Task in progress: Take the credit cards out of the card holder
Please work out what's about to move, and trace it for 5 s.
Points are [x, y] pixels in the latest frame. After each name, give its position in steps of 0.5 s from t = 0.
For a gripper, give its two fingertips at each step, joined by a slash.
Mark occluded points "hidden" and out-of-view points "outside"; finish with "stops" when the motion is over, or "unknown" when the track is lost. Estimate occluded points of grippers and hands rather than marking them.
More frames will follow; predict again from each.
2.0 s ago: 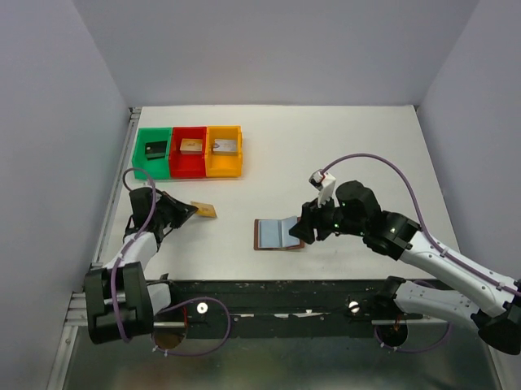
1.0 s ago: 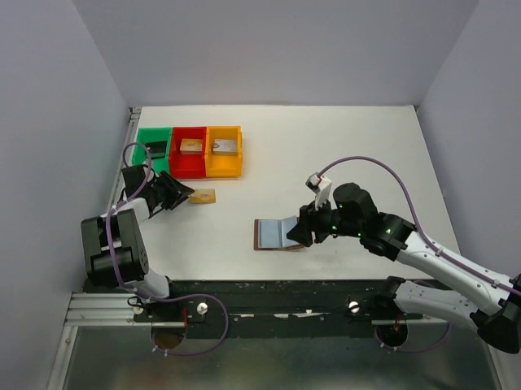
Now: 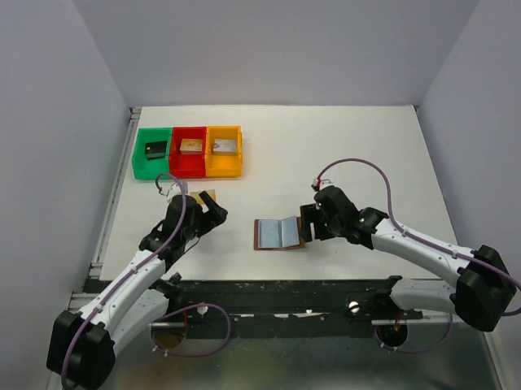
robot's left gripper: [205, 223]/[226, 210] [214, 232]/[230, 218] [230, 227]/[244, 219] [255, 235]/[270, 231] [256, 237]/[271, 234] [258, 240]/[274, 237] [256, 235]/[272, 233] [255, 235]/[272, 233] [257, 237]/[274, 235] [263, 238]/[279, 236] [270, 237]/[285, 236]
robot's right gripper: [301, 233]/[321, 228] [300, 235]/[318, 232] [310, 229]/[310, 229] [309, 230]/[309, 230] [309, 231]/[309, 231] [309, 231]/[309, 231] [308, 231]/[308, 231] [308, 231]/[308, 231] [308, 231]/[308, 231] [306, 235]/[306, 235] [306, 237]/[306, 237]

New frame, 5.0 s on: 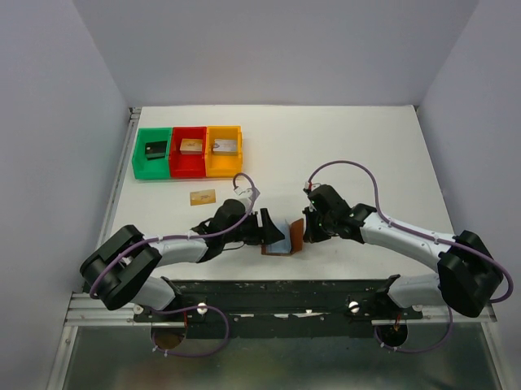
robot's left gripper: [270, 237]/[285, 236] [288, 228]/[301, 231] [298, 234]/[311, 239] [260, 229]/[277, 230] [257, 238]/[274, 237] [262, 238]/[279, 238] [275, 239]/[289, 240] [275, 237]/[290, 238] [275, 233]/[291, 234] [293, 233]/[309, 237] [296, 235]/[311, 238]
robot's right gripper: [306, 237]/[306, 237] [308, 241]/[308, 241] [311, 245]/[311, 245] [308, 238]/[308, 238] [309, 238]/[309, 238] [309, 238]/[309, 238] [309, 239]/[309, 239] [309, 239]/[309, 239] [310, 240]/[317, 240] [313, 229]/[322, 229] [311, 239]/[316, 239]

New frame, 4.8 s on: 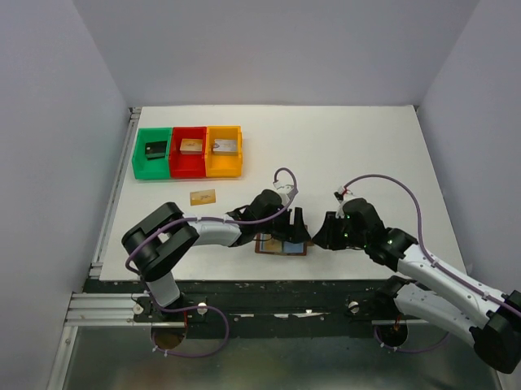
robot's left gripper: [296, 235]/[311, 238] [293, 229]/[310, 232] [289, 229]/[306, 230] [261, 213]/[278, 213] [252, 233]/[267, 232] [254, 234]/[267, 232] [256, 234]/[267, 233] [262, 233]/[271, 232] [263, 238]/[271, 237] [257, 240]/[265, 239] [254, 241]/[262, 240]
robot's right gripper: [313, 239]/[318, 239] [303, 244]/[306, 243] [299, 245]/[301, 245] [284, 235]/[288, 235] [273, 239]/[281, 239] stops

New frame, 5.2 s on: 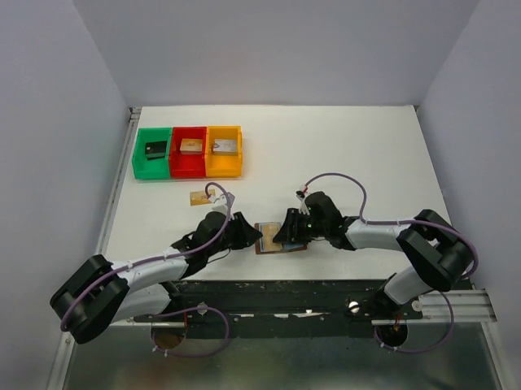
robot's left gripper: [255, 235]/[262, 233] [260, 239]/[267, 238] [259, 241]/[262, 241] [259, 241]/[262, 240] [259, 239]/[262, 239] [257, 238]/[260, 237] [262, 231]/[265, 230] [264, 234]/[268, 233] [266, 231]/[270, 231] stops

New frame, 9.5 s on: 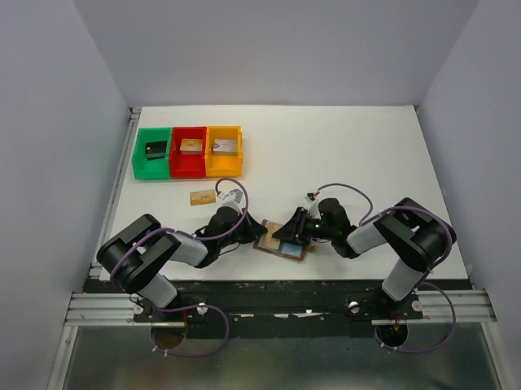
gold credit card: [274, 236] [276, 236] [277, 236] [278, 236] [279, 236] [279, 235] [278, 234] [281, 234] [284, 235] [297, 233] [300, 227]
robot's left gripper: [267, 230]/[267, 230] [265, 232]/[265, 232] [265, 232]/[265, 232] [265, 233]/[265, 233] [265, 233]/[265, 233] [266, 233]/[266, 233] [266, 233]/[266, 233] [266, 234]/[266, 234] [265, 235]/[265, 235] [264, 233]/[265, 233] [260, 211]/[277, 208]
robot's right gripper: [273, 236]/[277, 239] [275, 234]/[279, 236] [279, 234]/[282, 236] [281, 235]/[284, 236] [282, 234]/[285, 235] [280, 234]/[283, 236] [281, 233]/[282, 233] [283, 233]/[283, 233] [290, 234]/[290, 234] [302, 232]/[302, 232] [305, 224]/[305, 224]

